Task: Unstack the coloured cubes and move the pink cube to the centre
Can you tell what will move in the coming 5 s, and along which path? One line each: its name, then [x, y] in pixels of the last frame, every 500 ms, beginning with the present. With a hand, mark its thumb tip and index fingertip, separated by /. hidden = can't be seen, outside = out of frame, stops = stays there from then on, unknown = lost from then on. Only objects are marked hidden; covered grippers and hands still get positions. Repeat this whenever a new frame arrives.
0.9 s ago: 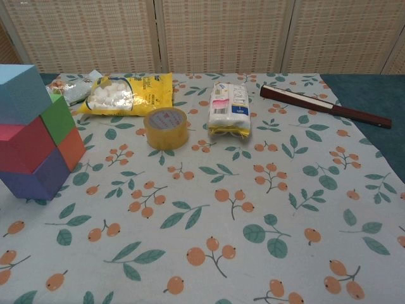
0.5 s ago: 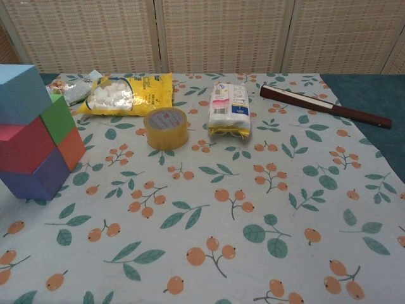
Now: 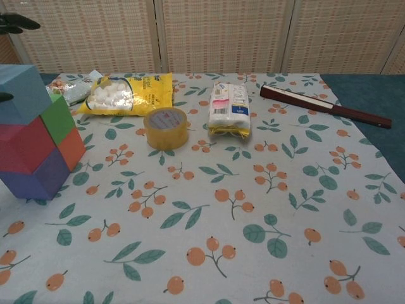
light blue cube: [13, 95] [11, 96] [0, 60] hidden hidden [0, 172] stops
pink cube: [19, 143] [19, 143] [19, 143] [19, 143] [19, 143] [24, 142] [90, 169] [106, 176] [106, 176] [120, 173] [158, 194]
purple cube: [34, 172] [34, 172] [34, 172] [34, 172] [34, 172] [36, 171] [63, 173] [70, 174] stops
five-fingered robot hand: [13, 97]/[40, 26] [24, 110]/[54, 51] [0, 71]/[16, 23] outside outside outside [65, 160]/[98, 87] [90, 190]/[128, 130] [98, 199]/[133, 145] [117, 188]/[146, 145] [156, 210]/[191, 155]

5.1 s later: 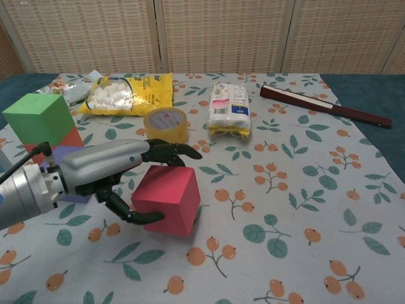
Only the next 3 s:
pink cube: [167, 199] [188, 204] [183, 207] stops
green cube: [40, 120] [40, 120] [40, 120] [40, 120] [44, 105] [52, 82] [46, 111]
five-fingered robot hand: [164, 216]/[202, 157] [131, 179]/[169, 115] [80, 134]/[113, 77] [49, 129]/[79, 82] [59, 111]/[81, 65] [69, 84]/[81, 43] [57, 114]/[70, 79]

